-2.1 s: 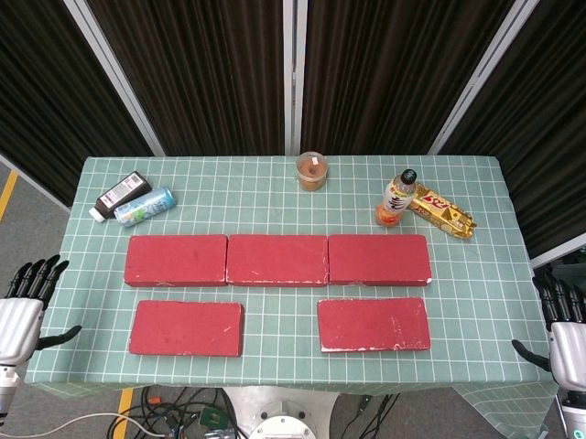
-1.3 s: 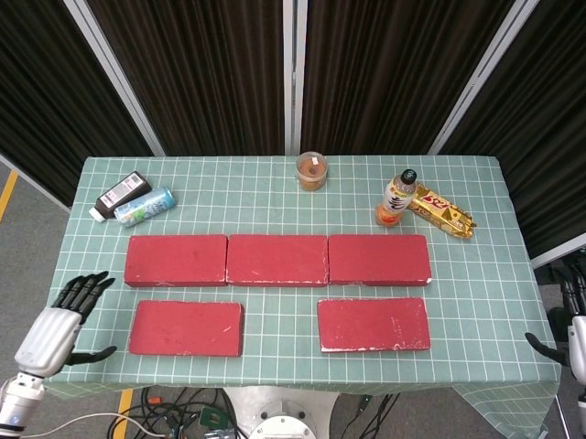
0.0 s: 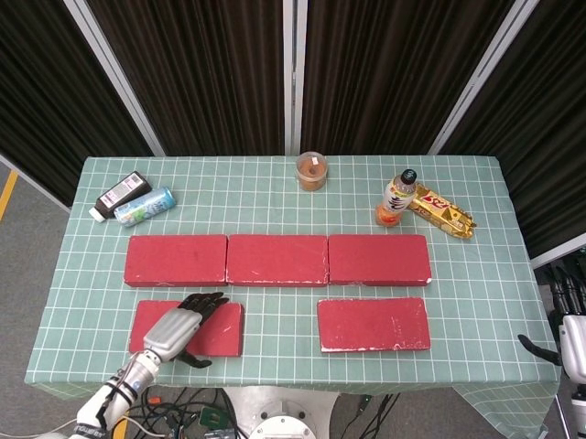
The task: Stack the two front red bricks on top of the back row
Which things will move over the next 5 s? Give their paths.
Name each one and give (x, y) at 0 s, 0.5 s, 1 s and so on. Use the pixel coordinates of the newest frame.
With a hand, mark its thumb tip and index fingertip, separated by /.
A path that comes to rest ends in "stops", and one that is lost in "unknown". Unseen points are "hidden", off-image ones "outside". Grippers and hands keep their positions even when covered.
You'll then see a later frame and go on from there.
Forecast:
red brick: (187, 327) (187, 327) (187, 328) (186, 328) (185, 317) (186, 271) (205, 255) (214, 256) stops
left robot hand: (211, 362)/(228, 299) (209, 359)/(227, 298) (209, 359)/(227, 298) (210, 359)/(227, 297) (209, 348)/(227, 283) (212, 303)/(232, 239) (230, 282)/(248, 224) (238, 280)/(254, 224) stops
right robot hand: (519, 336)/(546, 271) (523, 336)/(549, 268) (524, 335)/(551, 268) (527, 334)/(558, 269) (529, 333)/(564, 272) (531, 333)/(567, 272) (532, 332)/(570, 271) (533, 332)/(571, 271) stops

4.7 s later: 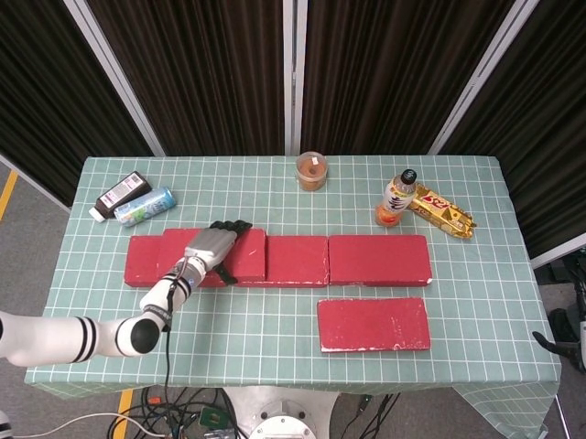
red brick with chipped edges: (374, 325) (374, 325) (374, 325) (374, 325) (374, 325) (374, 325) (372, 324) (371, 323) (370, 319) (372, 275) (343, 256)
left robot hand: (236, 281)/(252, 224) (234, 280)/(251, 224) (204, 278)/(218, 216) (142, 293)/(145, 223) (109, 324)/(102, 255) (99, 339)/(89, 270) (94, 346)/(83, 276) (94, 347)/(83, 278) (92, 349)/(82, 279) (92, 348)/(81, 278) (89, 344)/(77, 275)
right robot hand: (533, 333)/(571, 272) (537, 332)/(577, 273) (532, 335)/(562, 271) (496, 344)/(496, 276) (429, 352)/(407, 291) (400, 353)/(377, 294) (381, 353)/(358, 294) (375, 353)/(353, 293) (372, 348)/(353, 286) (374, 306)/(353, 240) (349, 284)/(322, 223)

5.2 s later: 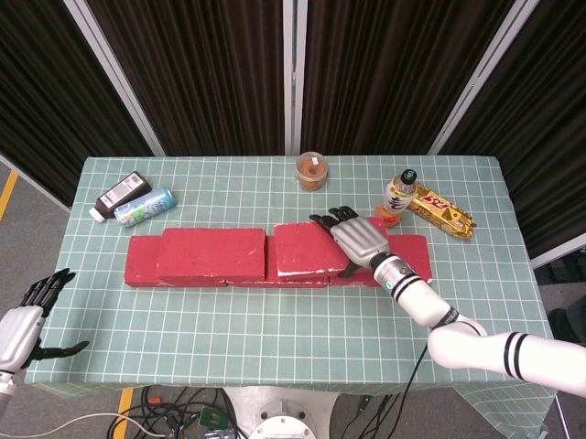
red brick with chipped edges: (331, 248) (325, 249) (320, 252) (318, 253) stops
right robot hand: (339, 275)/(310, 217) (330, 275)/(306, 218) (325, 278)/(301, 220) (324, 279)/(299, 222) (325, 280)/(301, 222) (325, 282)/(301, 224) (322, 282)/(300, 225) (320, 282)/(299, 224) (320, 283)/(297, 226) (320, 284)/(296, 227) (345, 282)/(323, 218)

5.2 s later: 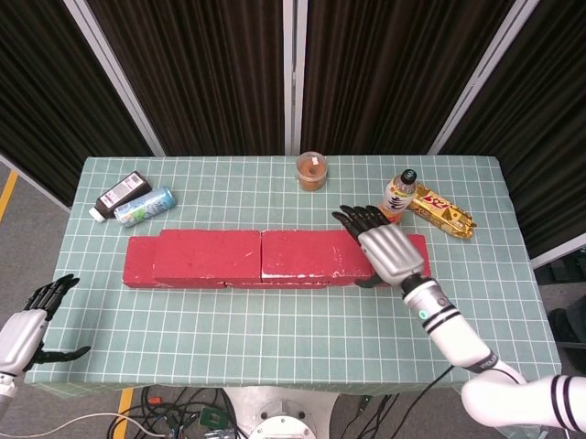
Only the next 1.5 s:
left robot hand: (90, 348)/(79, 279) (89, 336)/(71, 267) (81, 337)/(60, 269) (75, 339)/(57, 273)
right robot hand: (355, 282)/(333, 214) (460, 306)/(461, 238) (520, 353)/(544, 291) (509, 351)/(528, 289)

